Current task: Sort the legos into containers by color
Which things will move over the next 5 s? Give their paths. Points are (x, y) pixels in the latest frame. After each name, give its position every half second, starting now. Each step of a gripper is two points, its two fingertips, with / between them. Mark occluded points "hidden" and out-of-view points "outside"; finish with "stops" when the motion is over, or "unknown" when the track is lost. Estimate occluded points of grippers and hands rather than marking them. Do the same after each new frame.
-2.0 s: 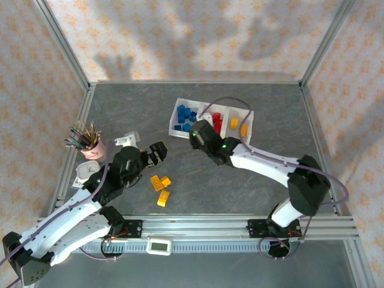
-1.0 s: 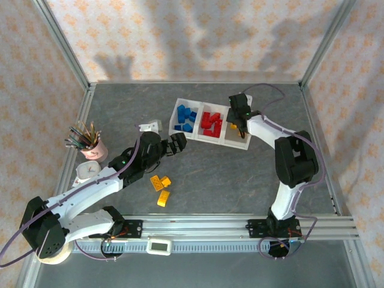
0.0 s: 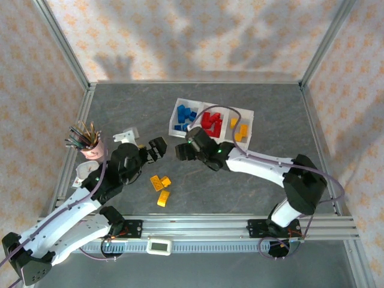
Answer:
small yellow lego brick: (166, 181) (166, 181) hidden hidden hidden hidden hidden hidden (229, 132) stops
robot's left gripper: (143, 146)/(162, 139) (132, 153)/(151, 144) (130, 154)/(149, 146) (130, 155)/(149, 146) (131, 155)/(150, 146) (143, 149)/(162, 142) (160, 140)/(179, 135) (160, 137)/(178, 132) (145, 140)/(164, 134) (126, 152)/(145, 143) (117, 156)/(137, 145)
robot's right gripper: (180, 149)/(196, 144) (161, 174)/(176, 167) (162, 179)/(175, 172) (164, 179)/(176, 173) (169, 177)/(175, 174) (199, 141)/(205, 141) (237, 121)/(244, 123) (228, 118)/(242, 121) (191, 141)/(207, 139) (160, 180)/(176, 172) (148, 181)/(164, 172)

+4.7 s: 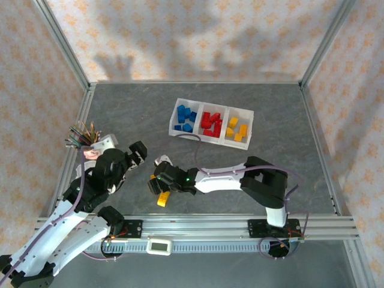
rectangular yellow lego brick: (155, 182) hidden hidden hidden hidden hidden hidden hidden (241, 128) stops
robot's left gripper: (121, 154)/(140, 144) (117, 156)/(137, 145) (118, 156)/(137, 145) (119, 155)/(139, 145) (134, 148)/(154, 140) (151, 142)/(169, 135) (154, 141)/(172, 134) (144, 141)/(162, 133) (131, 151)/(150, 143) (122, 157)/(141, 147) (122, 158)/(141, 148)
robot's right gripper: (153, 183)/(169, 174) (150, 182)/(165, 174) (161, 182)/(171, 176) (163, 178)/(168, 174) (187, 148)/(193, 147) (229, 123)/(235, 124) (230, 114)/(244, 116) (197, 135)/(212, 134) (165, 178)/(183, 172) (153, 195)/(172, 186) (162, 198)/(178, 190)

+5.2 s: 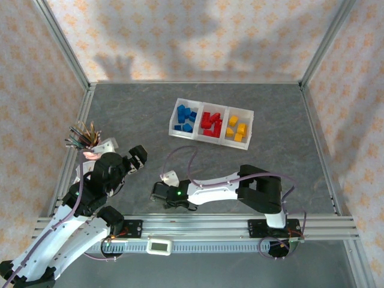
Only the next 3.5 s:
robot's left gripper: (122, 158)/(141, 148) (124, 157)/(143, 148) (134, 151)/(152, 143) (148, 143)/(166, 136) (145, 137)/(164, 130) (112, 139)/(132, 130) (104, 141)/(125, 134) (104, 137)/(125, 131)
robot's right gripper: (167, 198)/(181, 192) (171, 195)/(178, 192) (194, 155)/(201, 154) (235, 123)/(242, 125) (231, 111)/(251, 115) (279, 135)/(299, 147) (265, 131)/(285, 139) (263, 132)/(283, 138)

